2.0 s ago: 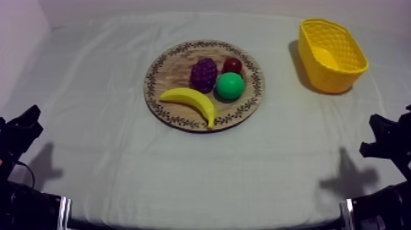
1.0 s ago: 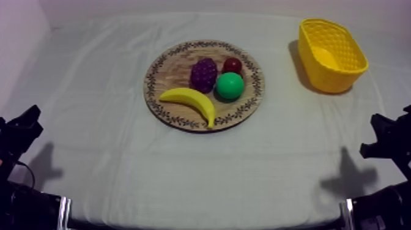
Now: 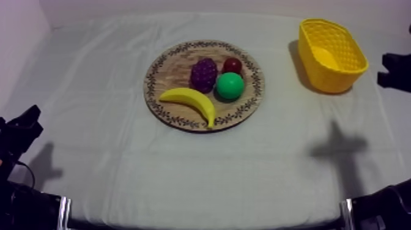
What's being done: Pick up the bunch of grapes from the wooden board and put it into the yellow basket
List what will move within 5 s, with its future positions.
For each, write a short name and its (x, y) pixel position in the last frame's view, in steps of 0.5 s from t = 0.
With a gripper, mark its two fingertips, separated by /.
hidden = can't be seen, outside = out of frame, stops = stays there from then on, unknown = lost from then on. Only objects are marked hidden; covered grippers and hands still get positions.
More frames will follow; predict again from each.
robot's right gripper: (386, 60)/(386, 60) (358, 20)/(358, 20) outside outside outside outside (213, 4)/(213, 4) (200, 10)/(210, 8) (175, 25)/(227, 13) (180, 47)/(226, 34) (185, 61)/(225, 49)

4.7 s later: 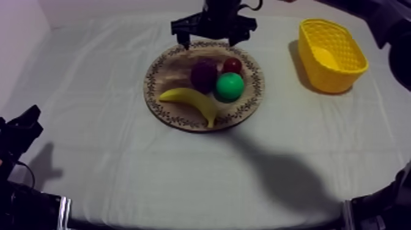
purple bunch of grapes: (204, 75) (204, 75) (204, 75) (204, 76) (205, 78) (207, 73) (221, 61) (254, 51) (291, 40) (328, 29) (349, 26)
robot's right gripper: (183, 53)/(226, 41) (184, 65)/(222, 54) (182, 78)/(219, 66) (182, 82)/(218, 70) (187, 82)/(212, 73) (188, 79)/(212, 70) (195, 57)/(222, 47) (239, 56)/(266, 43) (301, 58)/(327, 48) (323, 29)/(350, 27) (332, 4)/(357, 6)

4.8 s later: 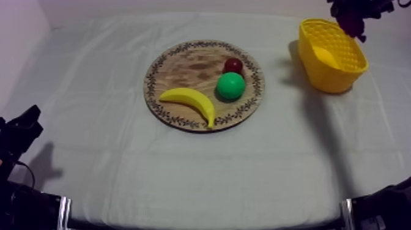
purple bunch of grapes: (351, 22) (347, 30) (344, 38) (338, 51) (331, 63) (328, 62) (326, 58) stops
robot's right gripper: (330, 12)/(356, 12) (329, 5)/(352, 8) (326, 27)/(348, 29) (321, 47)/(343, 48) (320, 48)/(345, 48) (321, 43)/(354, 45) (332, 46)/(360, 46) (355, 87)/(368, 85) (367, 130)/(377, 127) (381, 127)/(383, 126) (384, 125)/(385, 125)

